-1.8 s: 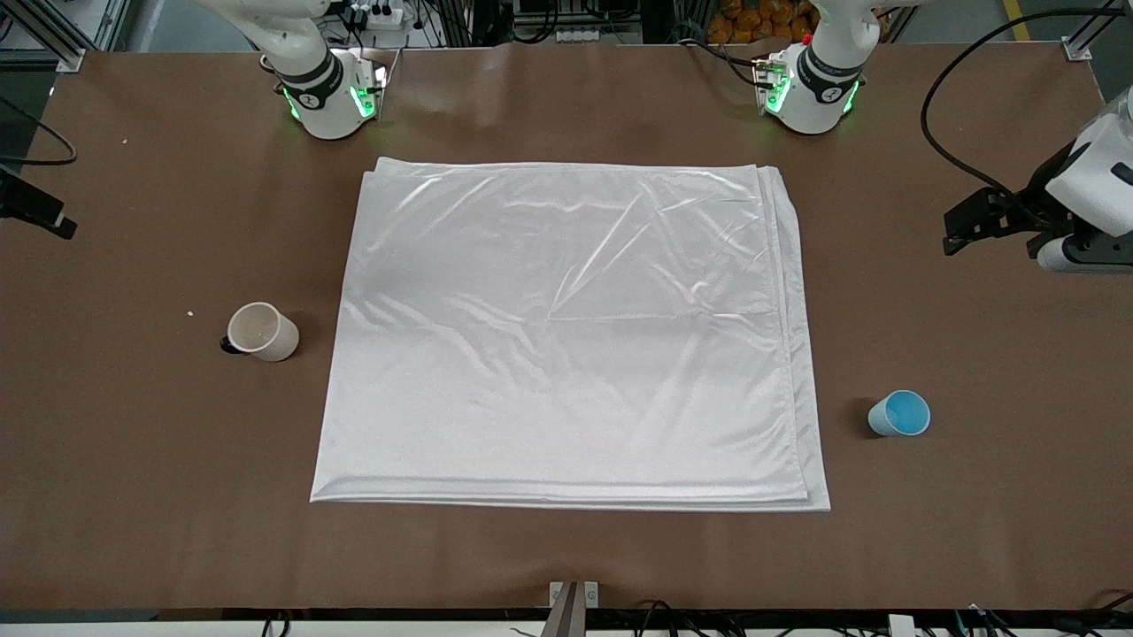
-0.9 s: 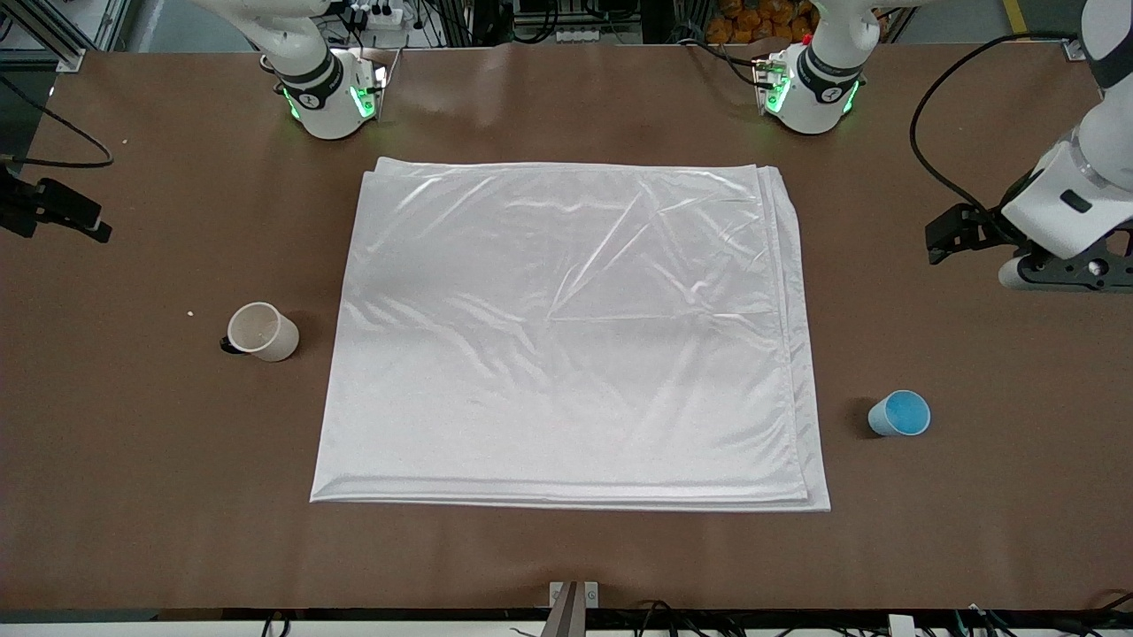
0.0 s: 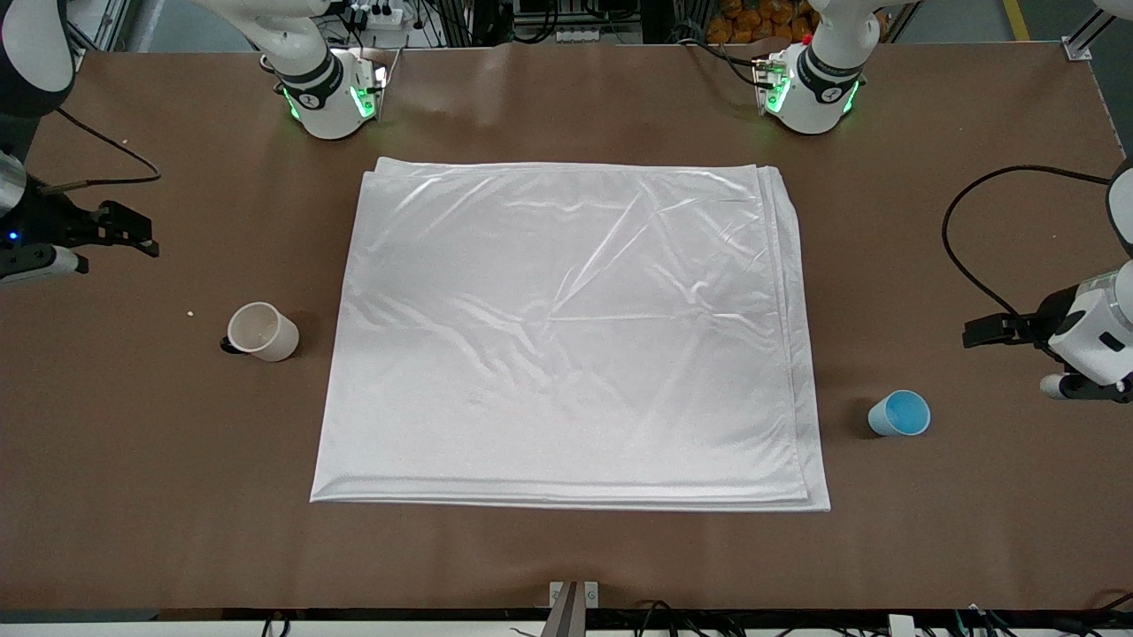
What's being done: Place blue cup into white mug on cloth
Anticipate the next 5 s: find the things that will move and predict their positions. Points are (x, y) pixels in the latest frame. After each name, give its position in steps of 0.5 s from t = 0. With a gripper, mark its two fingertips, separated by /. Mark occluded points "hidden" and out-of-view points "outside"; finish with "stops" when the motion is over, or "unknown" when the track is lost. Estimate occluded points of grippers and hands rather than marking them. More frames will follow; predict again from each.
white mug: (262, 331) (262, 331) (262, 331) (262, 331) (262, 331) (262, 331) (262, 331) (262, 331) (265, 331) (277, 330) (289, 330)
robot's left gripper: (967, 342)/(1031, 342) (954, 375)/(1013, 376) (923, 395)/(975, 397) (905, 403)/(955, 405) (898, 413)/(947, 415) (900, 417)/(927, 419) (914, 422)/(916, 422) (928, 430)/(930, 431) (931, 426)/(934, 426) (919, 423)/(922, 423) (904, 422)/(906, 422)
robot's right gripper: (89, 266)/(154, 251) (126, 278)/(179, 244) (143, 296)/(185, 252) (161, 325)/(185, 274) (187, 345)/(195, 295) (196, 363)/(197, 316) (216, 373)/(217, 328) (220, 372)/(219, 328) (224, 371)/(222, 330) (227, 357)/(227, 347) (217, 364)/(217, 355)

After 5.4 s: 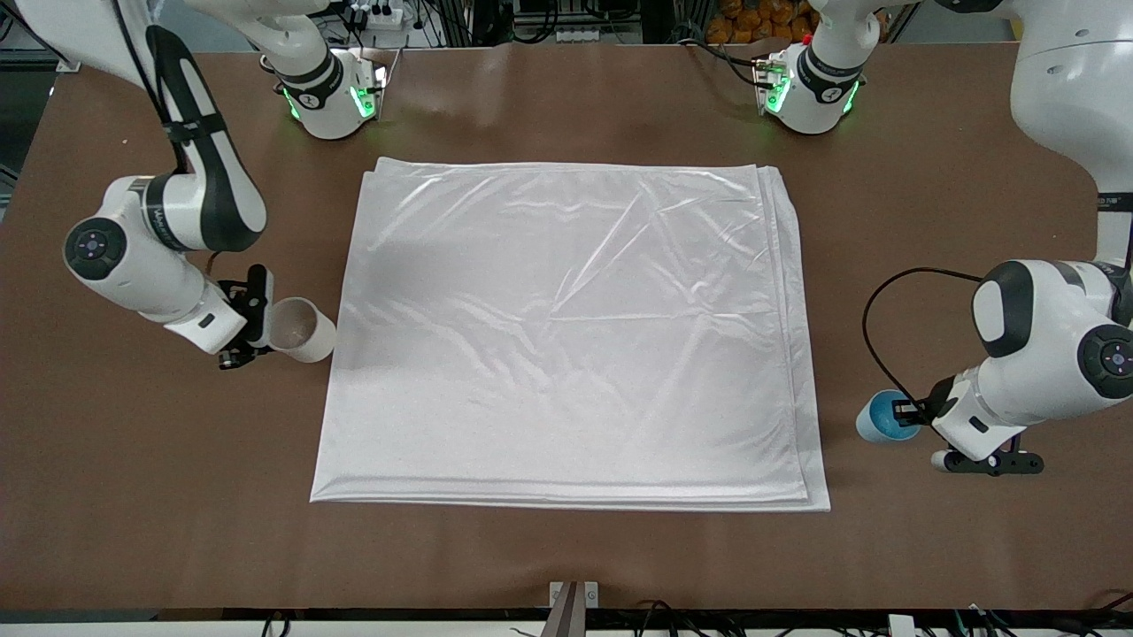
white mug: (299, 329) (392, 319) (466, 312) (519, 311) (547, 320) stops
blue cup: (887, 416) (869, 417) (807, 405) (734, 384) (660, 354) (604, 317) (573, 301) (551, 296) (544, 307) hidden hidden
robot's left gripper: (902, 421)/(905, 421) (890, 421)/(892, 421) (823, 410)/(826, 410) (746, 387)/(748, 386) (674, 353)/(676, 353) (621, 319)/(623, 319) (591, 297)/(593, 296) (564, 296)/(567, 296) (559, 306)/(562, 306) (555, 311)/(557, 311) (547, 314)/(565, 313)
robot's right gripper: (259, 351)/(260, 341) (351, 333)/(353, 324) (433, 306)/(436, 297) (476, 315)/(479, 307) (503, 319)/(506, 311) (495, 329)/(503, 311) (423, 321)/(446, 288) (308, 281)/(346, 247) (207, 259)/(257, 230) (149, 252)/(213, 222) (97, 243)/(170, 225)

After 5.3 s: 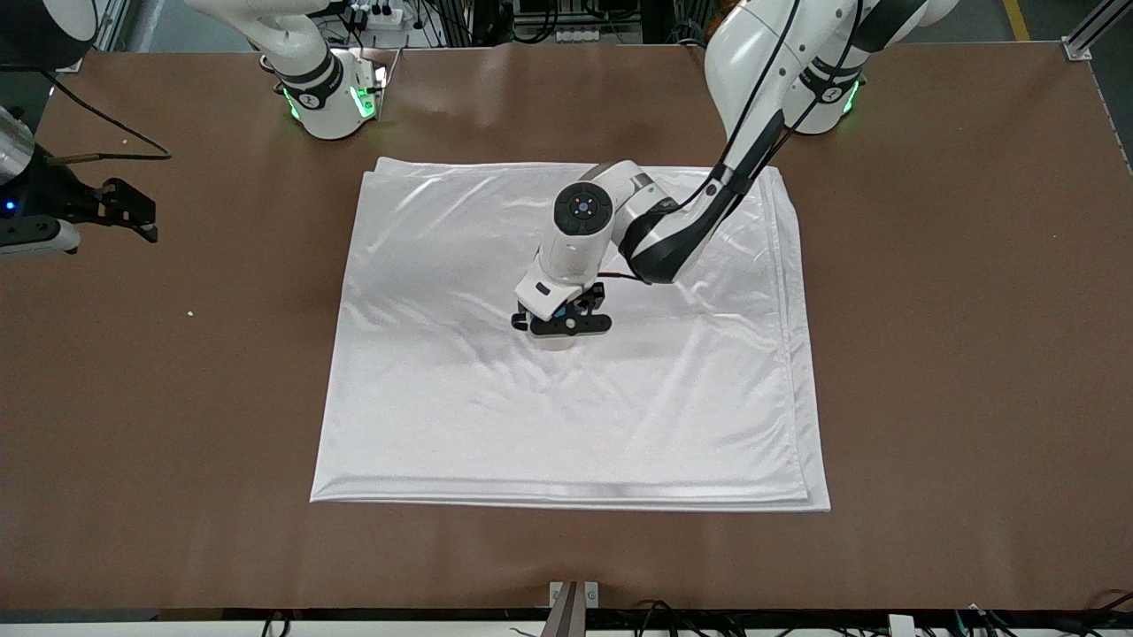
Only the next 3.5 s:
robot's left gripper: (535, 313)/(572, 311) (556, 337)/(608, 330) (713, 409)/(766, 396) (816, 413)/(873, 401) (867, 395)/(925, 381) (919, 308)/(990, 305) (929, 265)/(1002, 260) (919, 261)/(992, 257)
robot's right gripper: (78, 247)/(152, 236) (71, 251)/(144, 248) (61, 256)/(134, 256) (49, 270)/(122, 272) stops

